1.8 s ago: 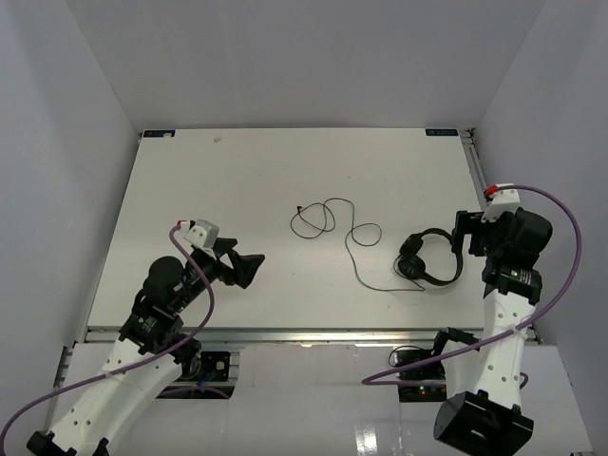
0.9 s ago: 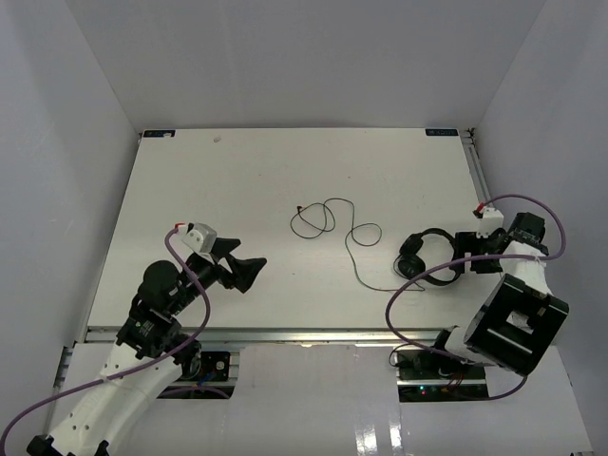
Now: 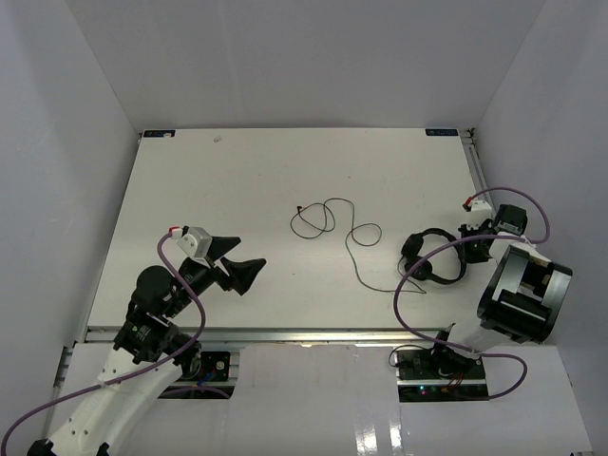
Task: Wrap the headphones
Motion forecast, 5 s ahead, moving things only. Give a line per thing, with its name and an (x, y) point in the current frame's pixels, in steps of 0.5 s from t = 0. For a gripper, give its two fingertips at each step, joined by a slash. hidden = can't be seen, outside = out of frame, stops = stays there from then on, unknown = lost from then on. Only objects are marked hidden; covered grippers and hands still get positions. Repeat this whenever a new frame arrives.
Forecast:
black headphones: (431, 256) (392, 247) (361, 215) (347, 181) (346, 170) (347, 160) (350, 154) (355, 151) (364, 144) (372, 154) (374, 164)
thin black headphone cable: (351, 239) (344, 239) (336, 233) (331, 226) (330, 220) (329, 215) (329, 212) (332, 210) (334, 209) (333, 214) (333, 218)
robot's left gripper: (241, 238)/(265, 258) (250, 240)/(272, 259) (261, 251)/(280, 270) (294, 254)/(309, 278) (323, 240)/(339, 266) (335, 235)/(339, 240) (338, 234)/(346, 246) (344, 232)/(349, 239) (357, 235)/(357, 235) (353, 289)/(353, 289) (357, 296)/(357, 296)
robot's right gripper: (459, 255)/(461, 255) (444, 232)/(444, 232) (383, 193)/(384, 193) (374, 168)/(374, 168) (372, 161)/(372, 161) (376, 153)/(376, 153) (377, 149)/(377, 149) (380, 147)/(380, 147) (385, 149)/(385, 149) (406, 157)/(406, 158) (411, 175)/(411, 175)

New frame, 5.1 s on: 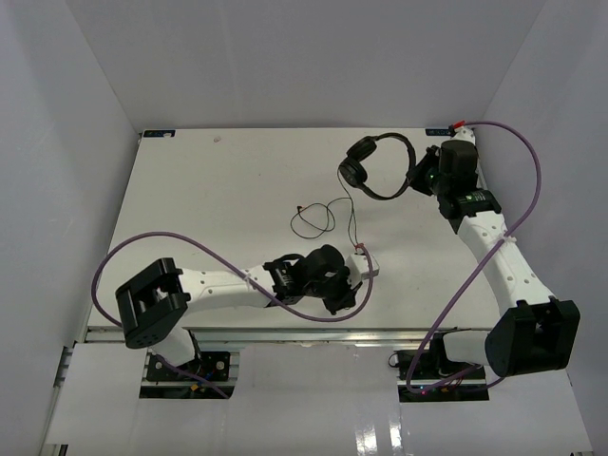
black headphones: (373, 166) (364, 168) (363, 168) (367, 166) (376, 179) (374, 207) (372, 232) (363, 247) (355, 246) (348, 229) (347, 211)
thin black headphone cable: (333, 219) (333, 223) (333, 225) (334, 227) (334, 228) (333, 229) (334, 235) (337, 240) (335, 241) (332, 237) (329, 226)
robot's left gripper: (355, 304)/(355, 304) (361, 310)/(361, 310) (359, 311)/(359, 311) (369, 305)/(369, 305) (373, 317)/(373, 317) (366, 285)/(366, 285) (341, 257)/(341, 257) (309, 241)/(309, 241) (296, 235)/(296, 235) (318, 223)/(318, 223) (322, 219)/(333, 232)
robot's right gripper: (409, 173)/(409, 173) (396, 173)/(396, 173) (392, 171)/(392, 172) (394, 171)/(395, 171) (410, 181)/(411, 181) (409, 205)/(409, 205) (397, 209)/(398, 209) (380, 218)/(381, 218) (369, 215)/(369, 214) (357, 205)/(357, 205) (357, 192)/(357, 192)

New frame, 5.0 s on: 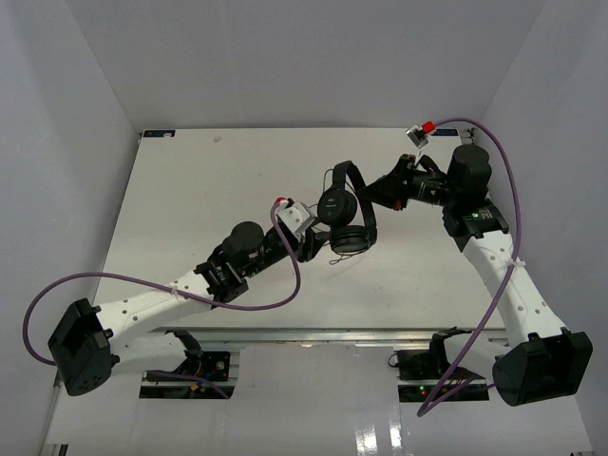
black headphones: (347, 210) (348, 199) (350, 195) (352, 192) (355, 179) (364, 168) (372, 166) (377, 185) (371, 213) (358, 240) (351, 244)
thin black headphone cable: (329, 225) (329, 221) (330, 219) (329, 217) (325, 218) (330, 215) (335, 213) (336, 218) (334, 229) (331, 241) (331, 247)
robot's left gripper: (322, 219)/(333, 232) (321, 221)/(337, 240) (328, 227)/(349, 249) (349, 238)/(366, 256) (353, 269)/(353, 269) (357, 287)/(357, 287) (350, 291)/(350, 291) (336, 257)/(336, 257) (332, 228)/(332, 228) (315, 213)/(315, 213) (306, 225)/(312, 233)
robot's right gripper: (357, 192)/(357, 192) (361, 186)/(361, 186) (362, 183)/(362, 183) (364, 182)/(364, 182) (370, 173)/(370, 173) (391, 163)/(391, 163) (406, 171)/(406, 171) (414, 178)/(414, 178) (402, 192)/(402, 191) (378, 214)/(378, 214) (362, 213)/(362, 213)

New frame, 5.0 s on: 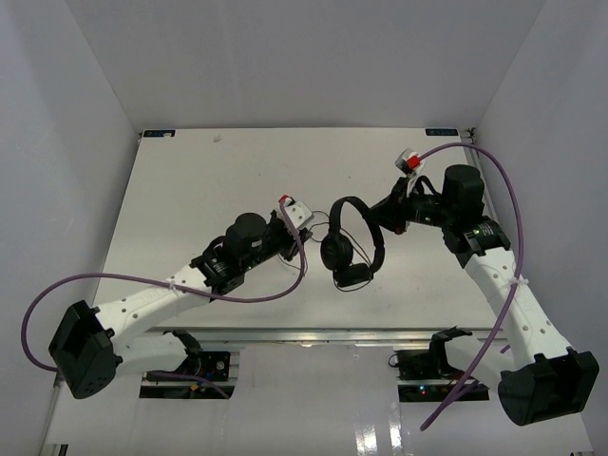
black headphones: (351, 244) (347, 227) (349, 216) (354, 205) (358, 205) (360, 210) (358, 201) (359, 172) (371, 181) (377, 206) (366, 229)
thin black headphone cable: (331, 247) (332, 234) (335, 224) (343, 217) (346, 217) (349, 221) (349, 215) (355, 211) (362, 230) (360, 250) (339, 261)
robot's left gripper: (306, 225)/(312, 233) (322, 231)/(333, 247) (330, 233)/(342, 248) (331, 227)/(342, 239) (302, 235)/(317, 257) (312, 211)/(326, 230) (328, 236)/(328, 236) (355, 274)/(355, 274) (366, 310)/(366, 310) (343, 283)/(343, 283) (313, 226)/(313, 226)
robot's right gripper: (362, 213)/(362, 213) (357, 203)/(357, 203) (357, 196)/(357, 196) (359, 185)/(359, 185) (361, 185)/(361, 185) (363, 189)/(363, 189) (362, 179)/(362, 179) (376, 160)/(376, 160) (409, 180)/(409, 180) (409, 192)/(409, 192) (389, 206)/(389, 205)

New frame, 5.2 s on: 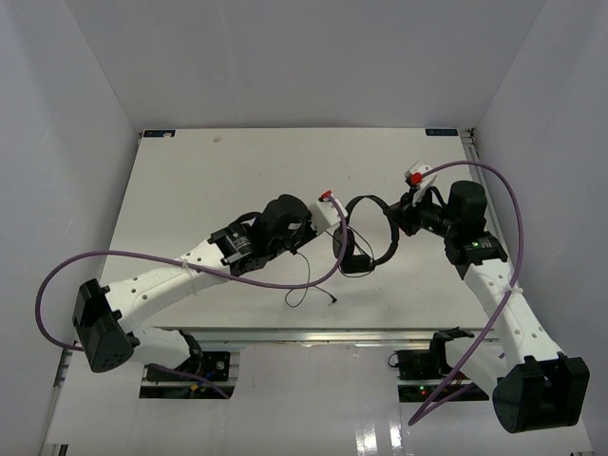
black headphones: (363, 237) (356, 248) (358, 255) (359, 230) (358, 199) (360, 172) (369, 175) (374, 213) (367, 241) (361, 255) (355, 266)
thin black headphone cable: (333, 265) (330, 268) (333, 272) (338, 259) (346, 237) (350, 215) (356, 213) (355, 239) (349, 258) (342, 272) (335, 283)
robot's left gripper: (305, 224)/(305, 224) (314, 215)/(314, 215) (312, 234)/(318, 243) (328, 246)/(337, 260) (333, 268)/(334, 269) (341, 273)/(341, 273) (353, 287)/(353, 287) (339, 260)/(339, 260) (334, 235)/(334, 235) (316, 238)/(316, 238) (314, 228)/(315, 230)
robot's right gripper: (384, 209)/(384, 209) (372, 220)/(372, 220) (365, 225)/(365, 225) (364, 204)/(364, 204) (366, 182)/(367, 182) (379, 168)/(379, 168) (409, 175)/(409, 175) (408, 200)/(408, 200) (390, 217)/(390, 217) (375, 224)/(375, 224) (366, 234)/(366, 234)

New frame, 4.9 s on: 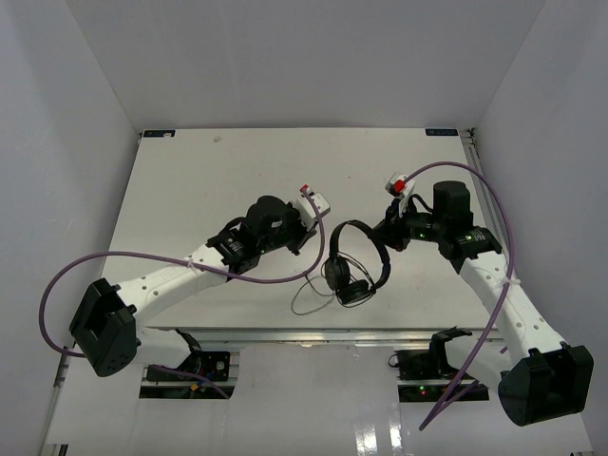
black headphones: (355, 265) (353, 266) (352, 257) (350, 248) (349, 243) (349, 242) (350, 236) (348, 213) (346, 189) (347, 182) (348, 182)
thin black headphone cable: (335, 283) (334, 281) (339, 272) (340, 265) (343, 260) (344, 260) (345, 256) (346, 245) (347, 226) (346, 207) (346, 211)
robot's left gripper: (314, 228)/(316, 231) (311, 227)/(316, 233) (280, 241)/(294, 256) (291, 267)/(305, 293) (312, 254)/(326, 282) (326, 258)/(327, 260) (336, 253)/(336, 253) (338, 263)/(338, 263) (349, 260)/(353, 265) (337, 250)/(352, 264) (301, 247)/(324, 260)
robot's right gripper: (367, 233)/(367, 233) (363, 236)/(363, 236) (362, 227)/(362, 227) (360, 219)/(360, 219) (357, 215)/(357, 215) (356, 214)/(356, 214) (355, 210)/(355, 210) (360, 192)/(360, 192) (367, 176)/(367, 176) stops

